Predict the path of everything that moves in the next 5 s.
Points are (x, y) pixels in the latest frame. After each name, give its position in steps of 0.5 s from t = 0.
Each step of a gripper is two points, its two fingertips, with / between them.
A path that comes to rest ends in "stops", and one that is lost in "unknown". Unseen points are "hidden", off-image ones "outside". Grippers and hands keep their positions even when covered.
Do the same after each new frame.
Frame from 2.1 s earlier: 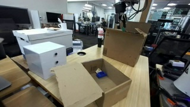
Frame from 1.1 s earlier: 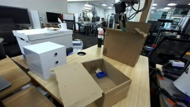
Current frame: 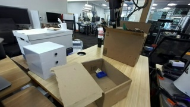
gripper: (118, 27)/(115, 28) (116, 31)/(114, 33) (115, 39)/(114, 42) (112, 50)/(113, 56) (108, 61)/(110, 69) (102, 65)/(105, 75) (99, 66)/(102, 76) (99, 66)/(102, 75) (102, 67)/(106, 77) (105, 71)/(110, 81) (102, 72)/(105, 82)

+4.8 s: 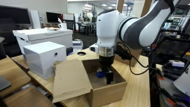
blue block: (102, 74) (102, 73) (103, 72) (104, 72) (108, 74) (112, 75) (113, 76) (113, 75) stops
small cardboard box with flap: (91, 83) (92, 81) (94, 79) (97, 78) (100, 79) (103, 79) (104, 78) (105, 78) stops
small white packet: (99, 70) (99, 69) (101, 69) (103, 68) (105, 69) (108, 69) (108, 69) (109, 68) stops
gripper: (104, 72)/(108, 83) (102, 70)/(104, 80) (102, 70)/(104, 79) (104, 69)/(106, 79) (109, 72)/(112, 81) (112, 74)/(114, 81) (114, 75)/(115, 78) (115, 72)/(115, 72) (116, 64)/(116, 65) (116, 61)/(117, 64) (115, 61)/(116, 67)

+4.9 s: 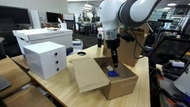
blue block: (113, 74) (113, 74) (113, 74) (114, 73) (115, 73) (115, 73) (115, 72) (115, 72) (115, 72) (113, 68) (110, 55)
gripper: (115, 61)/(116, 66) (115, 63)/(117, 71) (115, 65)/(117, 73) (115, 66)/(118, 74) (115, 66)/(118, 74) (116, 67)/(118, 75) (116, 69)/(118, 75) (117, 71)/(118, 75) (117, 71)/(118, 74) (115, 68)/(116, 71) (112, 58)/(113, 60)

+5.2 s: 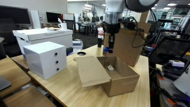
blue block: (108, 50) (99, 20) (103, 5) (113, 12) (124, 20) hidden hidden hidden hidden hidden hidden
gripper: (111, 50)/(110, 53) (102, 20)/(100, 21) (105, 8)/(103, 8) (118, 13)/(115, 14) (128, 22)/(125, 23) (132, 23)/(126, 25) (126, 20)/(117, 22) (114, 20)/(104, 20) (115, 40)/(109, 42) (118, 51)/(116, 55) (118, 55)/(118, 60)

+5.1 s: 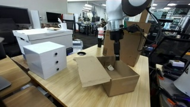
small cardboard box with flap: (108, 75) (108, 75) (108, 75) (108, 75) (108, 74) (109, 73) (109, 72) (110, 69) (112, 68) (115, 65) (116, 64)
gripper: (118, 55)/(118, 60) (119, 56)/(119, 61) (122, 57)/(123, 61) (122, 58)/(123, 63) (118, 59)/(120, 65) (114, 60)/(115, 67) (114, 61)/(116, 68) (114, 61)/(117, 67) (115, 60)/(118, 67) (117, 61)/(120, 68) (118, 61)/(121, 69)

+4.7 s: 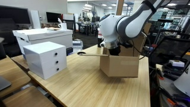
small cardboard box with flap: (115, 64) (116, 64) (117, 63) (118, 58) (117, 57) (116, 60) (115, 75) stops
gripper: (118, 61)/(120, 68) (118, 61)/(121, 69) (119, 61)/(122, 69) (122, 64)/(124, 69) (123, 67)/(124, 68) (122, 65)/(123, 69) (119, 61)/(122, 68) (119, 60)/(122, 68) (121, 61)/(124, 69) (121, 61)/(125, 69) (120, 61)/(123, 69)

